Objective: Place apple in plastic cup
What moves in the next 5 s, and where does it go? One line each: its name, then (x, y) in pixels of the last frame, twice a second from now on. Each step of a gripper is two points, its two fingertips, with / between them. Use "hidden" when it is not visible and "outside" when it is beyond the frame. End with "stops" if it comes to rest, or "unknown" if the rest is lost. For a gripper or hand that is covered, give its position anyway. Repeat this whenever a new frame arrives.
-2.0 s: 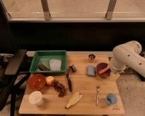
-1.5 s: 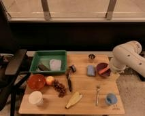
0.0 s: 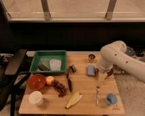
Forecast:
robot's right gripper: (100, 81)/(96, 68) (89, 83)/(84, 70) (88, 83)/(84, 70) (78, 86)/(73, 74) (64, 89)/(59, 77) (64, 88)/(59, 76) (54, 85)/(50, 73) (50, 85)/(47, 74) (50, 85)/(47, 74) (50, 85)/(47, 75) (49, 86)/(47, 77)

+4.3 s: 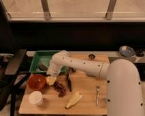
red-yellow apple: (50, 81) (50, 81) (50, 81) (56, 78) (64, 75) (70, 73) (73, 73) (78, 72) (93, 75) (109, 83) (110, 84)
robot's right gripper: (50, 85)/(47, 74) (50, 86)/(47, 76) (48, 84)/(47, 80) (48, 81)/(48, 81) (55, 76)/(55, 75) (70, 74)/(70, 73) (72, 73)/(71, 73) (75, 74)/(75, 73) (90, 76)/(90, 75) (105, 81)/(105, 80) (106, 82)/(106, 81)

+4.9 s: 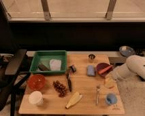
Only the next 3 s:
red-yellow apple: (109, 83) (113, 86) (116, 89) (116, 93) (115, 95) stops
robot's right gripper: (106, 82)/(106, 81) (109, 84)/(109, 83) (113, 87)/(113, 86) (113, 91)/(113, 90) (111, 96)/(113, 89) (110, 100)/(114, 87) (111, 99)/(115, 85)

